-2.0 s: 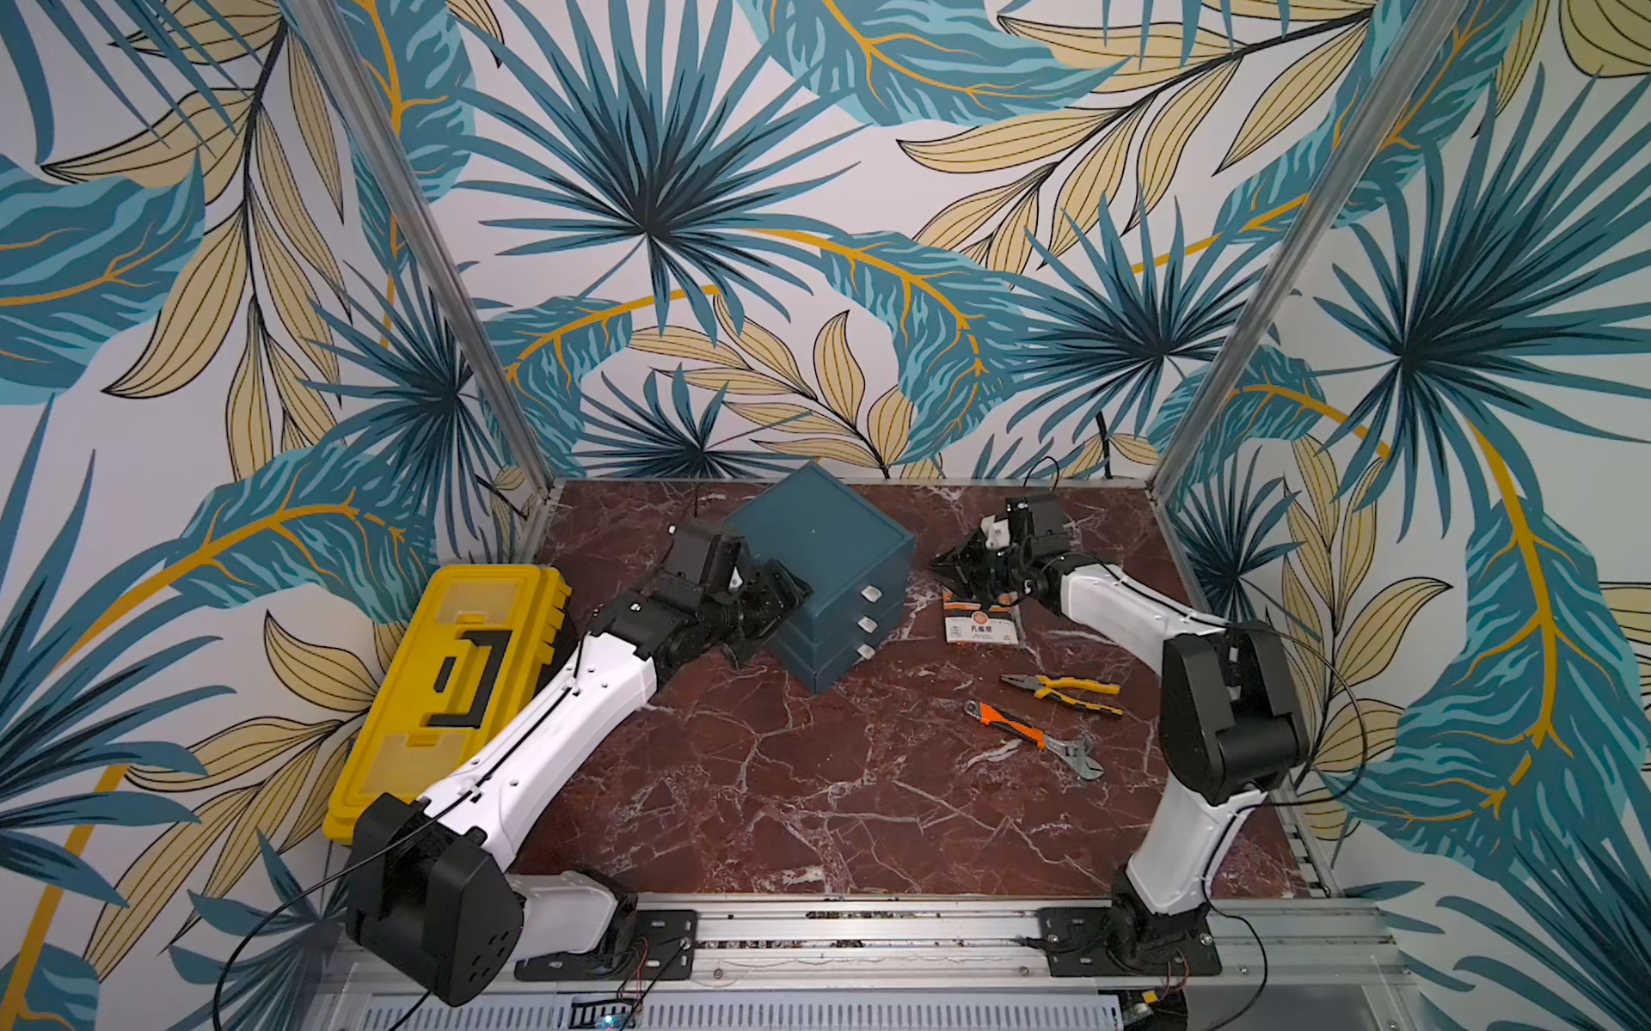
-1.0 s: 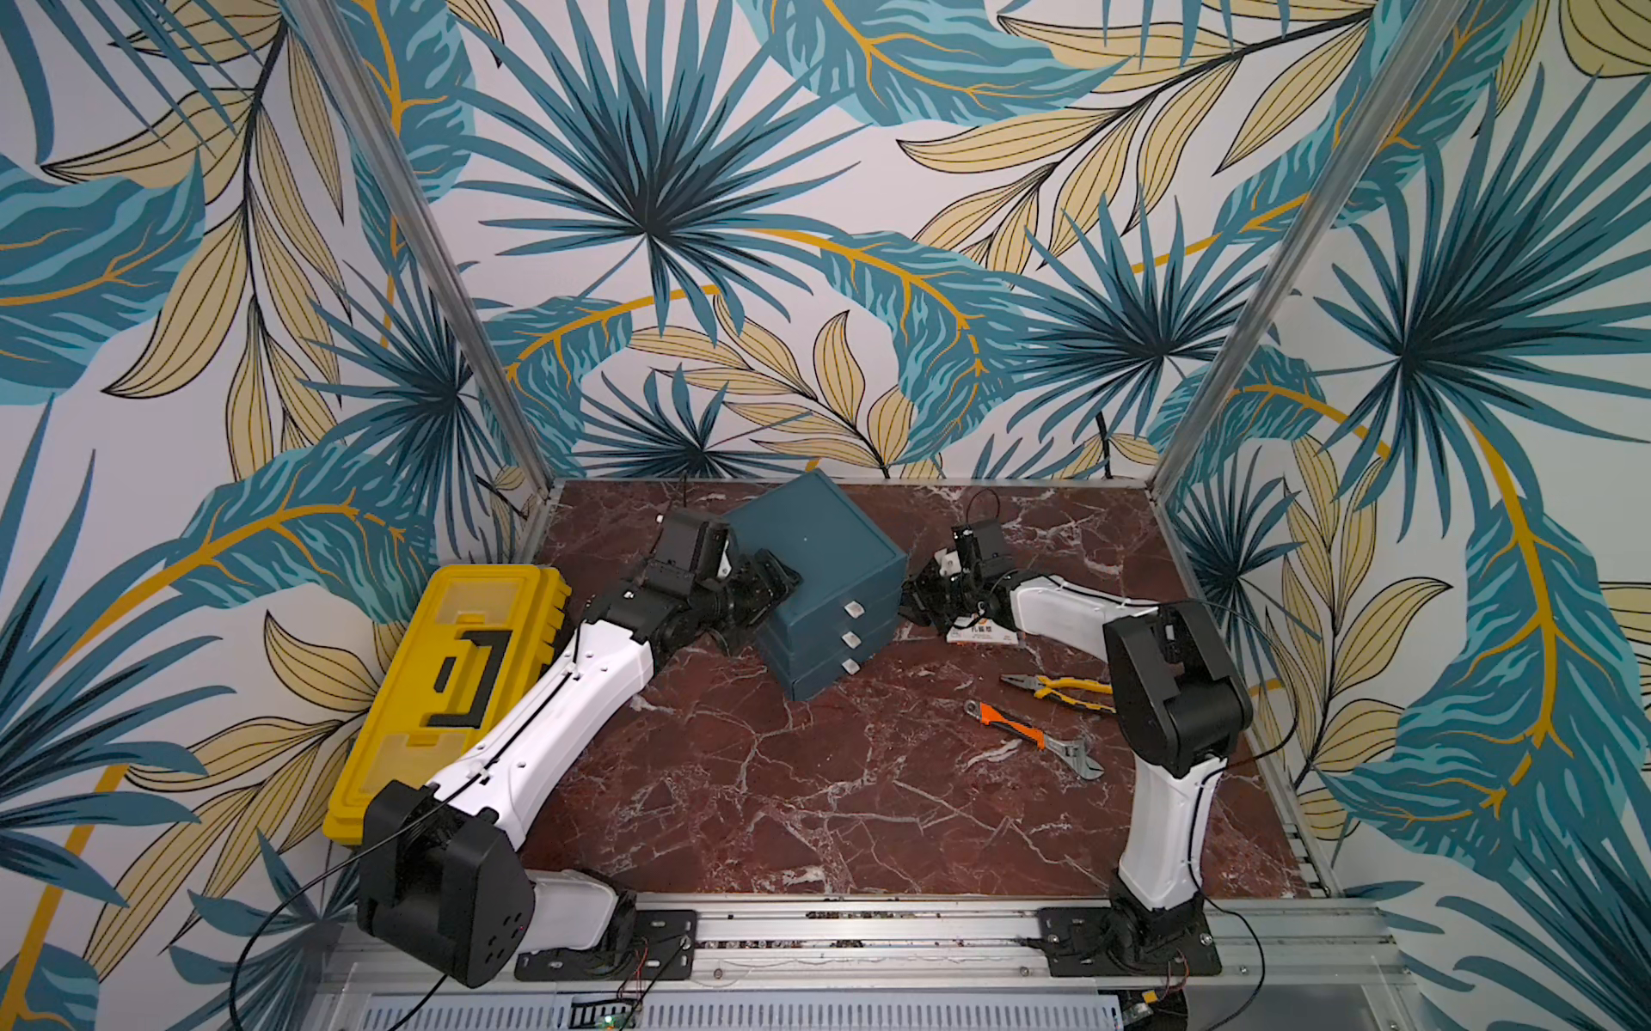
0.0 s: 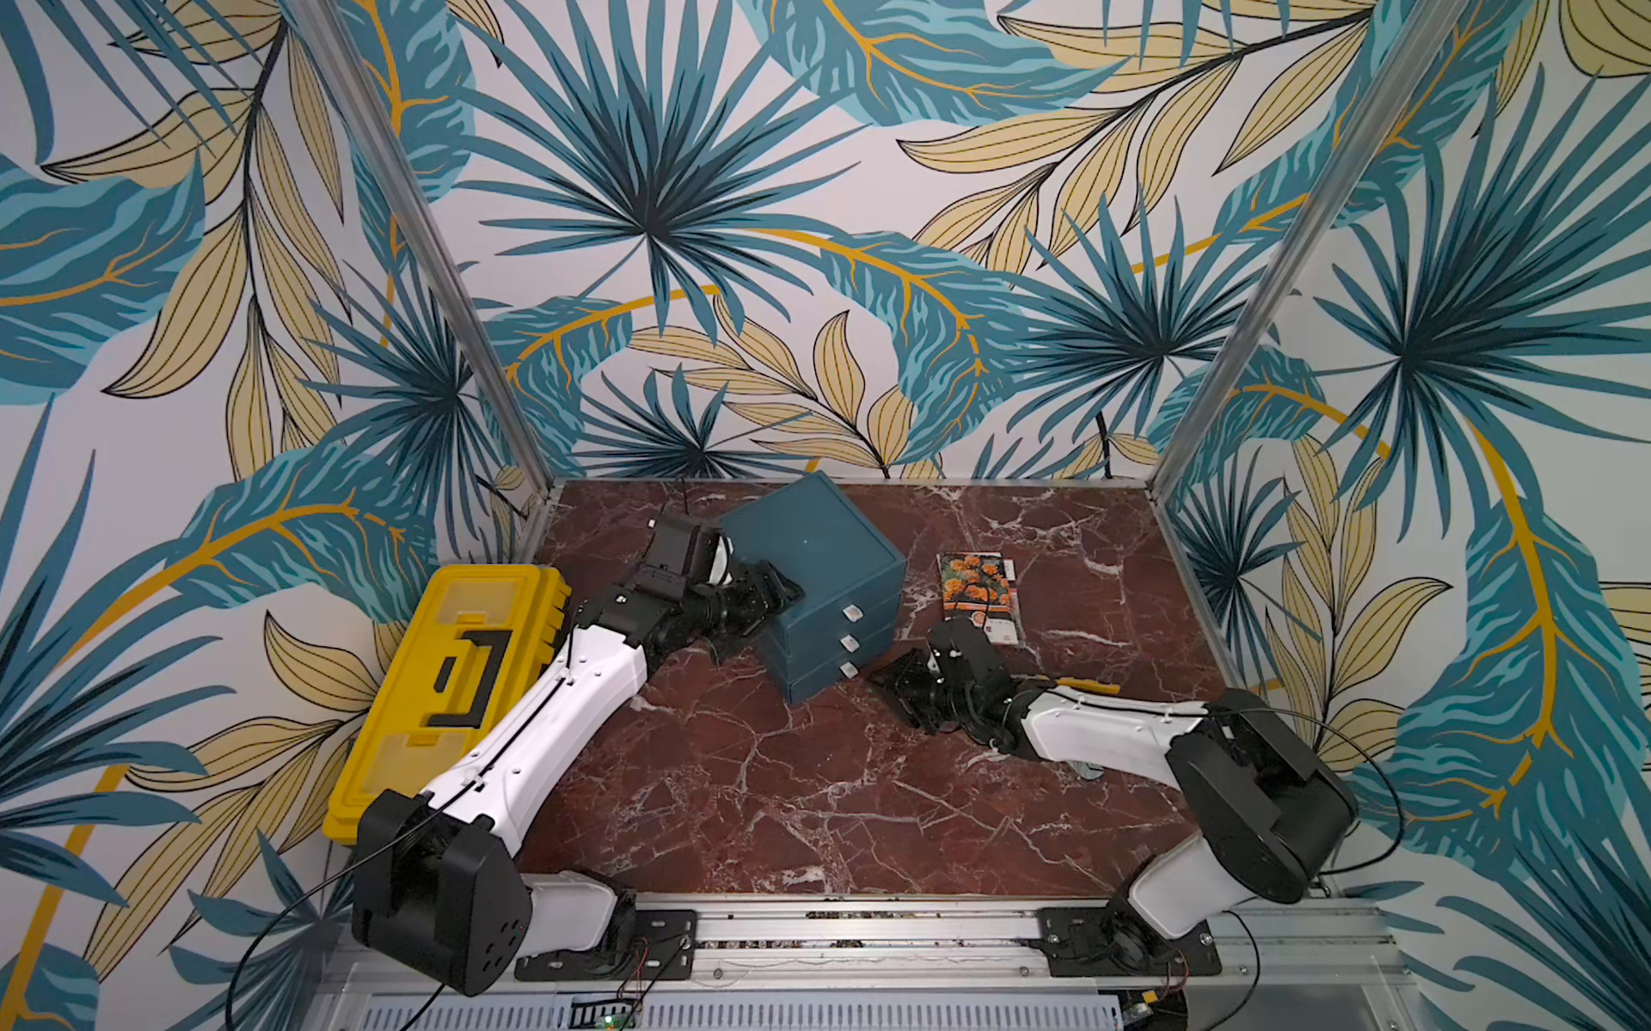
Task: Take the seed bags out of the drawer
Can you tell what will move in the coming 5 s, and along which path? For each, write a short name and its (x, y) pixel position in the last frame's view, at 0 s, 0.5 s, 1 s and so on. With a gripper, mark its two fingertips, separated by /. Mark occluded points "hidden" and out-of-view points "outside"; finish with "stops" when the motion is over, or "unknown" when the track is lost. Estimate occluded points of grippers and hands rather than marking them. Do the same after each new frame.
teal drawer with white tab: (815, 642) (815, 642) (815, 642) (819, 648) (841, 676) (850, 689) (854, 695) stops
robot's right gripper: (869, 677)/(879, 691) (847, 664)/(855, 680) (847, 662)/(852, 672) (849, 663)/(850, 664) (880, 698)/(881, 699) (903, 736)/(904, 737) (908, 736)/(923, 758) (923, 683)/(953, 699) (873, 675)/(898, 680) (866, 687)/(891, 690) (863, 695)/(888, 698)

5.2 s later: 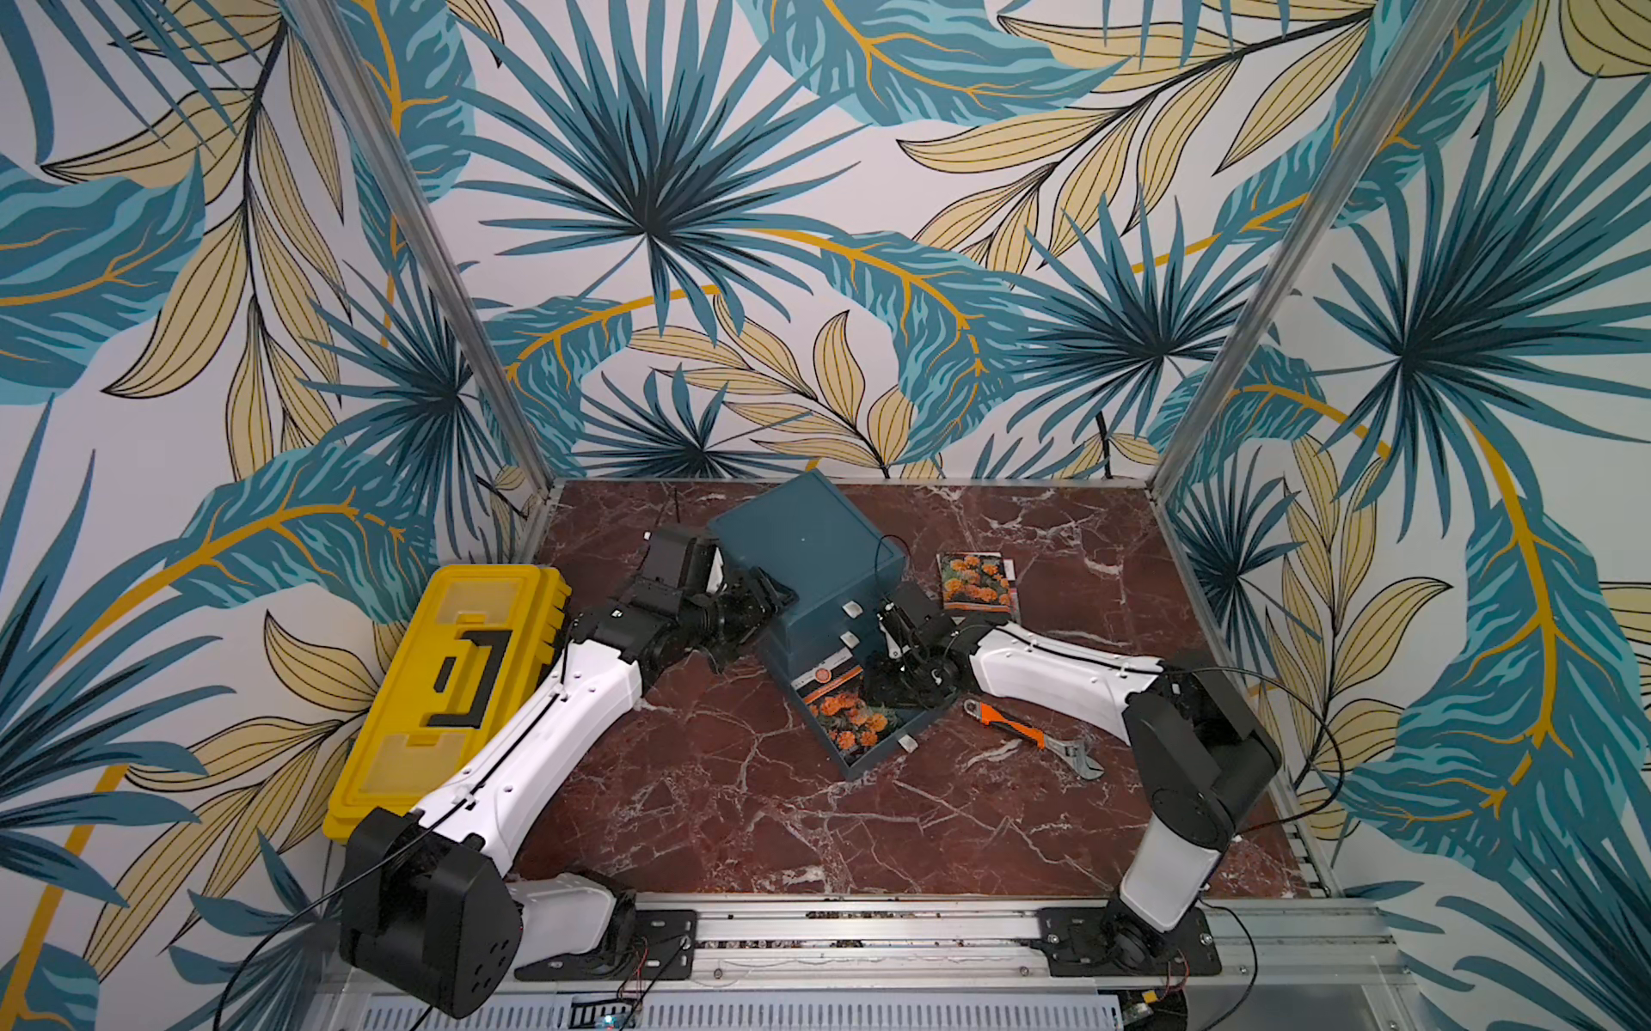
orange flower seed bag: (846, 706) (846, 706) (843, 706) (827, 704) (820, 704) (822, 700) (830, 697) (839, 695) (841, 691) (852, 680) (890, 669)
robot's right gripper: (861, 693)/(890, 696) (860, 695)/(889, 696) (860, 695)/(882, 696) (853, 694)/(863, 697) (846, 691)/(847, 692) (849, 679)/(850, 679) (864, 683)/(865, 684) (877, 692)/(878, 692) (879, 686)/(880, 687) (885, 669)/(886, 669) (919, 666)/(920, 666)

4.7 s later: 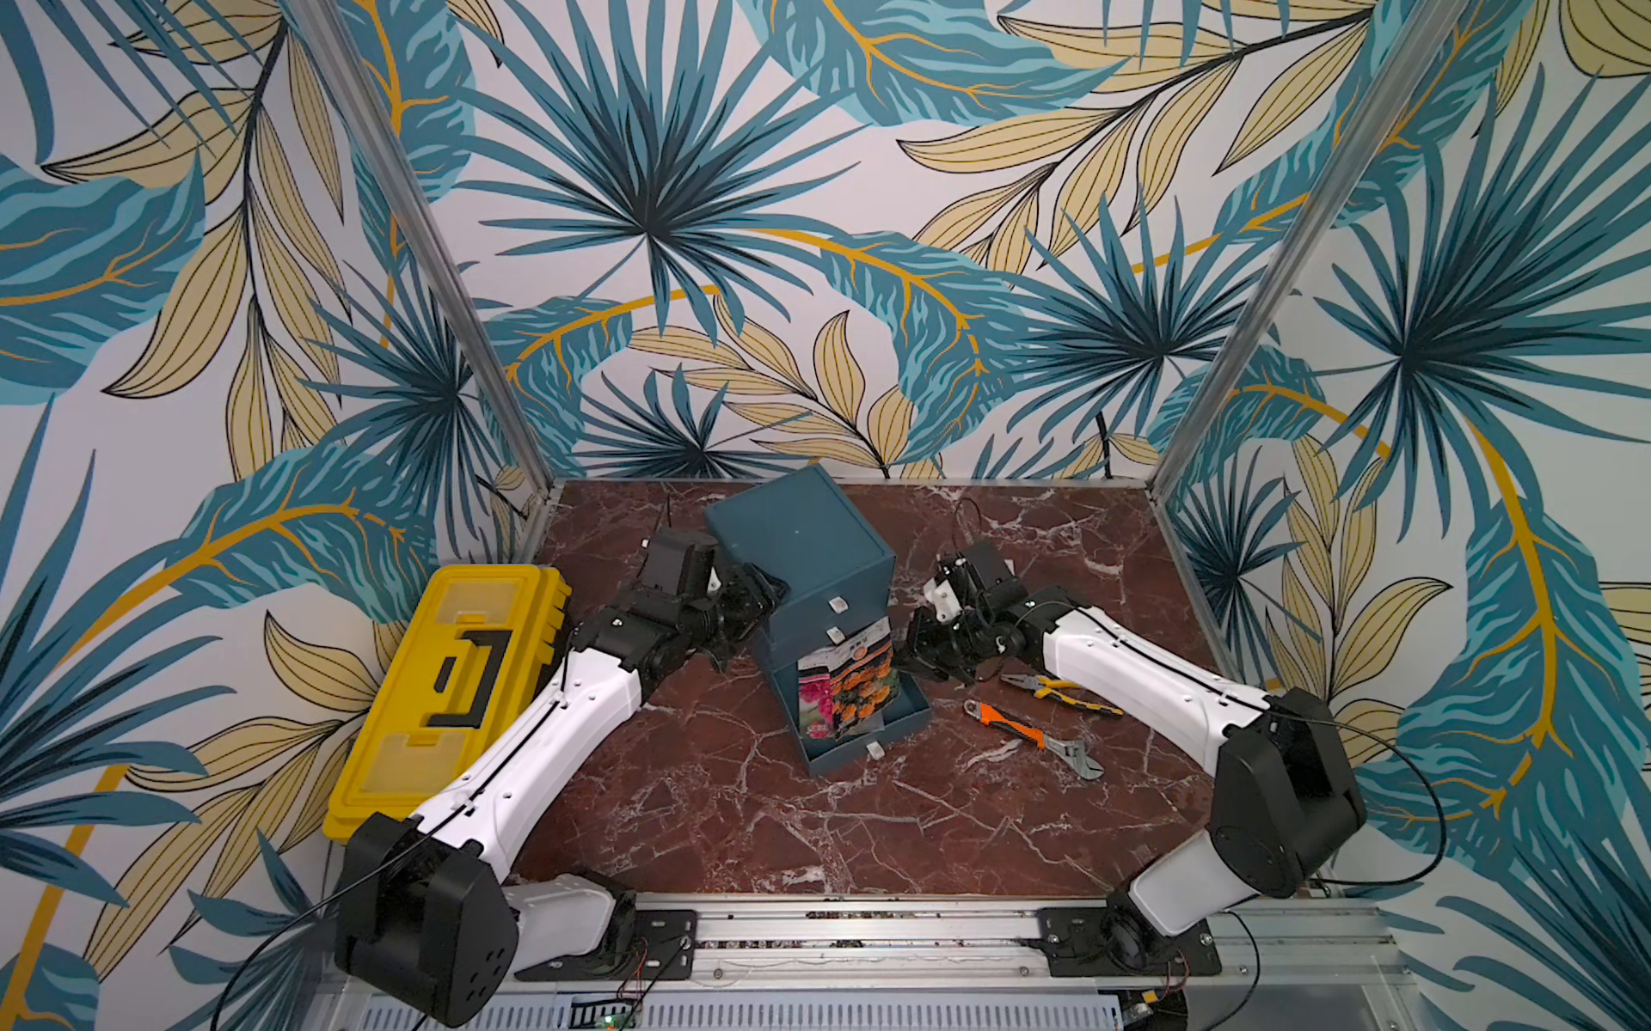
orange flower seed bag: (859, 675) (911, 665) (967, 603) (972, 597) (978, 596) stops
robot's right gripper: (893, 664)/(894, 664) (946, 655)/(946, 655) (999, 596)/(1000, 597) (1009, 566)/(1009, 566) (1015, 593)/(1015, 593) (1025, 605)/(1043, 622) (990, 612)/(1011, 627) (910, 654)/(930, 664) (889, 679)/(910, 687) (877, 687)/(898, 694) (871, 684)/(882, 689)

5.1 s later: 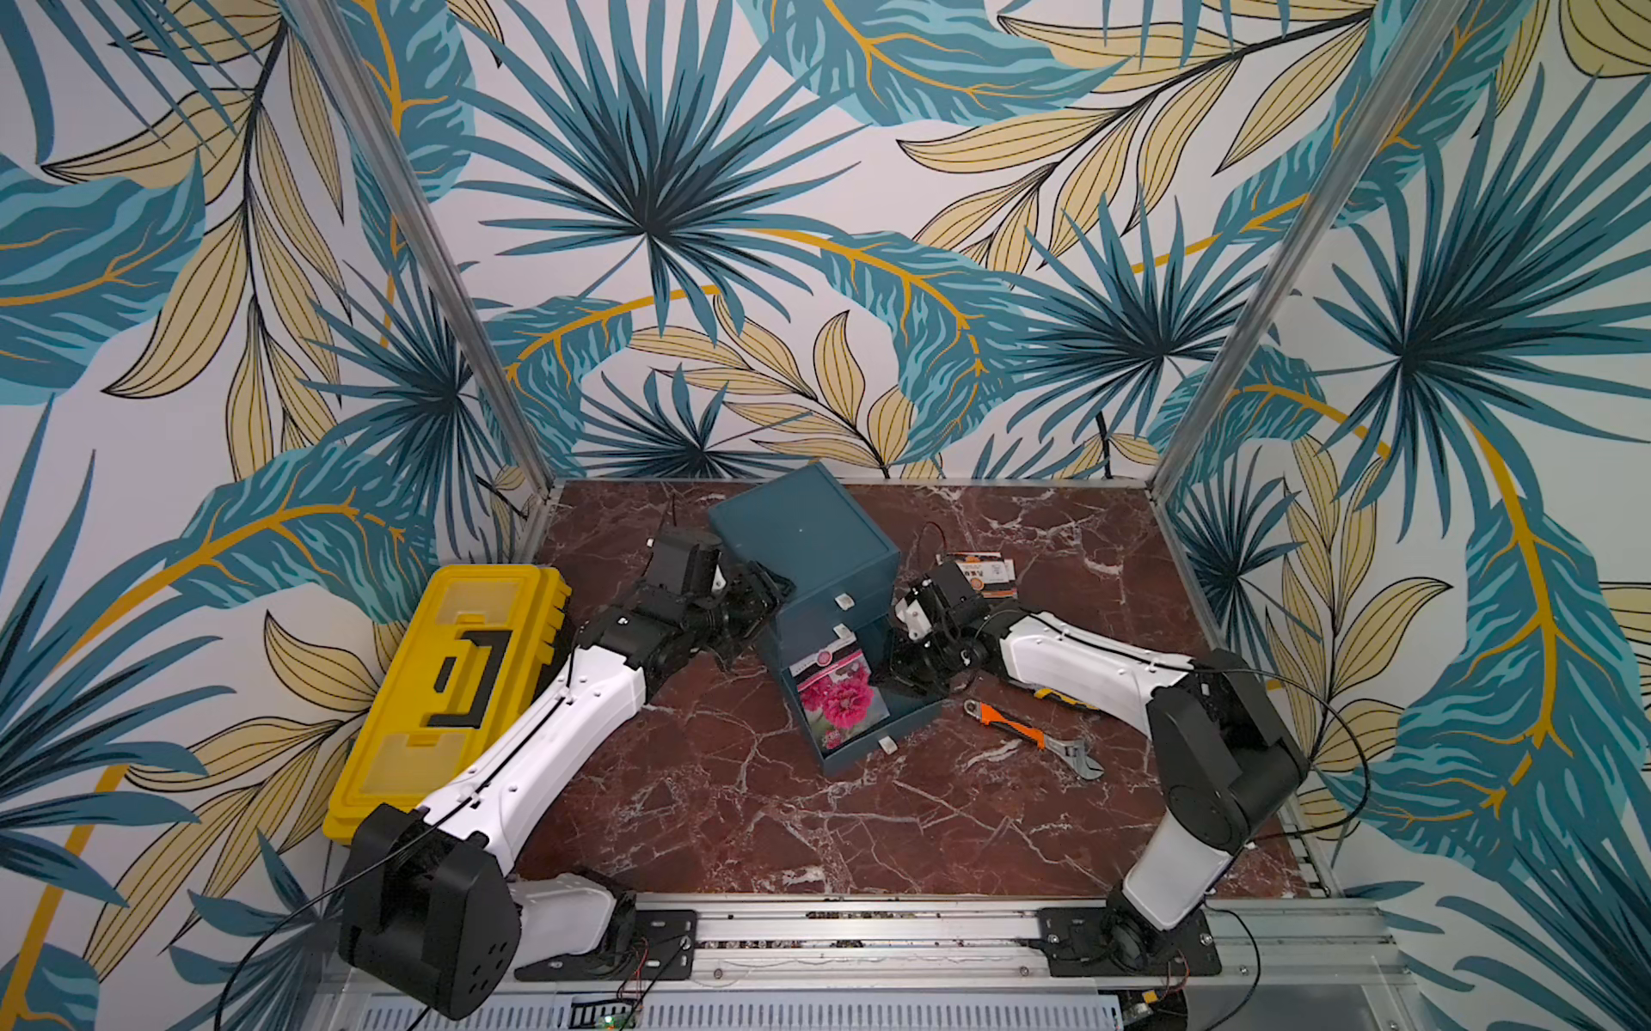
pink flower seed bag: (838, 691) (836, 688) (880, 662) (942, 617) (970, 586) (975, 575) (982, 597) stops
robot's right gripper: (870, 681)/(875, 684) (868, 677)/(868, 678) (907, 657)/(907, 657) (974, 623)/(975, 623) (998, 571)/(999, 572) (1006, 569)/(1007, 570) (1022, 601)/(1028, 609) (1030, 620)/(1047, 638) (976, 696)/(983, 703) (937, 729)/(938, 730) (920, 725)/(920, 725)

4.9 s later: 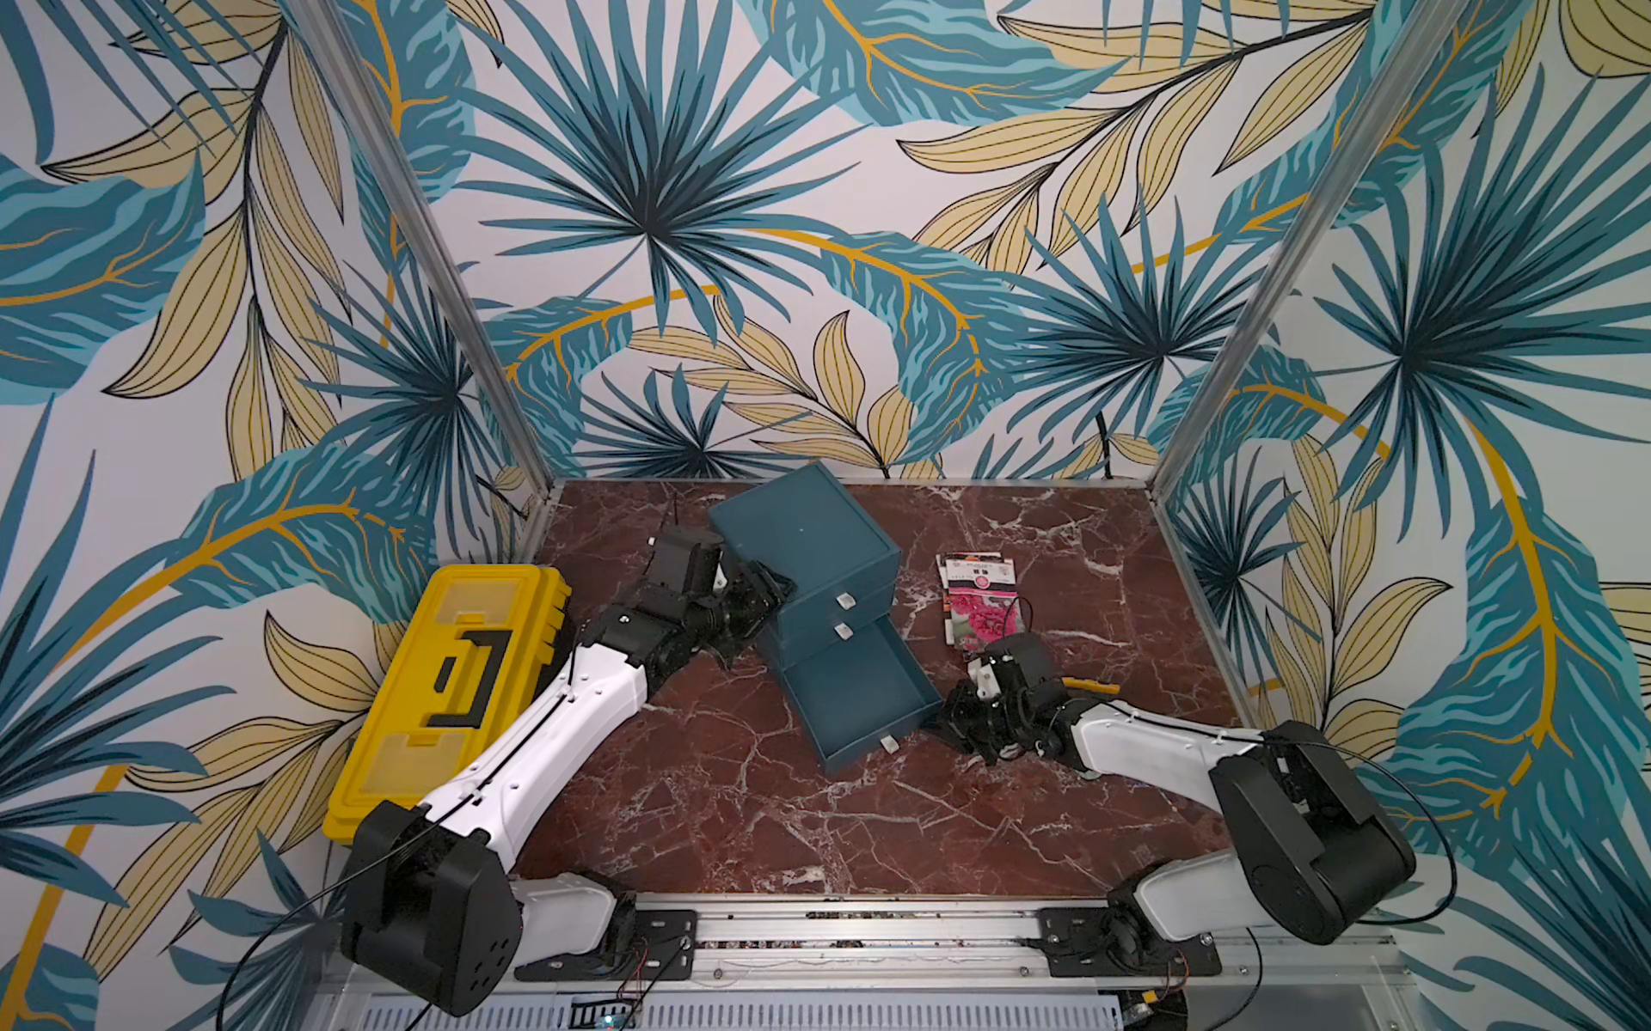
teal drawer with white tab: (857, 696) (851, 678) (828, 652) (812, 639) (797, 628) stops
robot's left gripper: (768, 618)/(795, 587) (767, 619)/(794, 588) (766, 619)/(794, 589) (766, 620)/(793, 589) (763, 625)/(791, 594) (752, 633)/(783, 600) (673, 658)/(732, 616) (577, 675)/(652, 647) (577, 671)/(652, 649) (581, 654)/(650, 638) (594, 628)/(662, 618)
robot's right gripper: (922, 727)/(923, 727) (904, 711)/(904, 712) (881, 671)/(881, 672) (859, 656)/(860, 657) (847, 645)/(847, 645) (866, 648)/(866, 649) (960, 623)/(992, 637) (1076, 600)/(1156, 614) (1061, 645)/(1138, 656) (1064, 649)/(1135, 665) (1051, 614)/(1117, 626)

